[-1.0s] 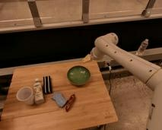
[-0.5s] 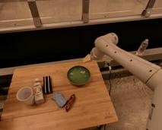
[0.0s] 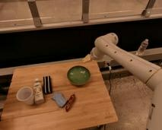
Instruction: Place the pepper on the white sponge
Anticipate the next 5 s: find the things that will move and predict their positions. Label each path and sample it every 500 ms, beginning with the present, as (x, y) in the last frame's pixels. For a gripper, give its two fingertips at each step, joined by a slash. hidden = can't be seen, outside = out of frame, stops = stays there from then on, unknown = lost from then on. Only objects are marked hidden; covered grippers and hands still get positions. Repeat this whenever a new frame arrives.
robot's right gripper: (84, 62)/(99, 60) (84, 62)/(99, 60) (84, 62)/(99, 60) (83, 67)/(98, 66) (78, 77)/(95, 78) (78, 78)/(94, 79) (79, 86)/(95, 88) (78, 96)/(95, 98) (71, 95)/(88, 96) (69, 96)/(86, 97) (69, 100)/(86, 101)

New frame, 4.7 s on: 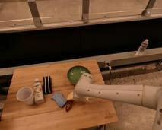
red pepper: (71, 103) (71, 103) (71, 103) (77, 104) (75, 106) (76, 105) (75, 101) (72, 97) (67, 96) (63, 95) (61, 95)
robot's right gripper: (69, 98)/(85, 99) (69, 100)/(86, 101) (68, 98)/(85, 99) (73, 98)/(81, 99) (74, 98)/(79, 99) (76, 97)/(80, 97) (75, 92)/(79, 92) (72, 88)/(76, 88) (65, 87)/(70, 86) (61, 88)/(65, 86) (58, 88)/(62, 87)

